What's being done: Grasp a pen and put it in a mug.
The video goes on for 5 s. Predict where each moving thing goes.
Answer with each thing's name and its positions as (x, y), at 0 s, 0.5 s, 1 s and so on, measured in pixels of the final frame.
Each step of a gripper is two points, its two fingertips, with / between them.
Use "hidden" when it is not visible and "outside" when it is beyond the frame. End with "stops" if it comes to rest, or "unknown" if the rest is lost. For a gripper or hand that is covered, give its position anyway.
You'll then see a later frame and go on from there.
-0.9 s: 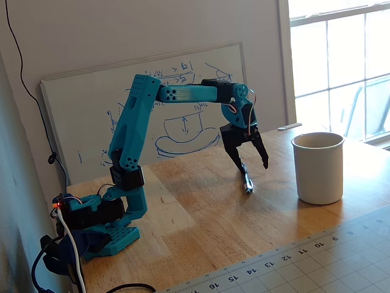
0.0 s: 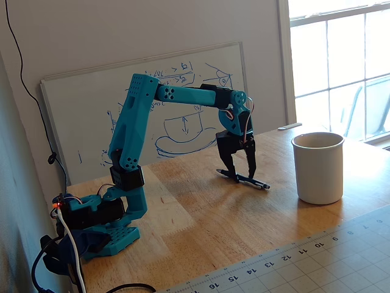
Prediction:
blue and silver pen: (243, 179) (242, 179) (242, 179) (244, 163) (253, 126) (273, 100) (312, 57) (343, 51) (355, 79) (345, 125) (334, 152)
gripper: (239, 185)/(248, 183) (239, 184)/(244, 183) (239, 184)/(243, 183) (242, 168)/(246, 167) (252, 127)/(256, 125) (271, 108)/(273, 104) (316, 54)/(315, 50) (351, 44)/(349, 42) (361, 76)/(359, 74) (349, 129)/(347, 126) (341, 116)/(336, 110)

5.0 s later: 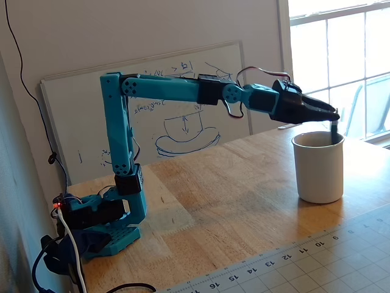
blue and silver pen: (334, 152) (322, 155) (318, 156) (318, 155) (317, 156) (317, 156) (317, 156) (317, 157) (316, 160) (317, 156) (317, 156)
gripper: (341, 116)/(336, 110) (329, 102)/(326, 85) (284, 103)/(286, 94) (236, 136)/(241, 129) (202, 172)/(208, 166) (183, 194)/(190, 189) (186, 196)/(192, 190) (187, 201)/(194, 195) (190, 207)/(197, 201) (190, 207)/(196, 202) (190, 206)/(191, 205)

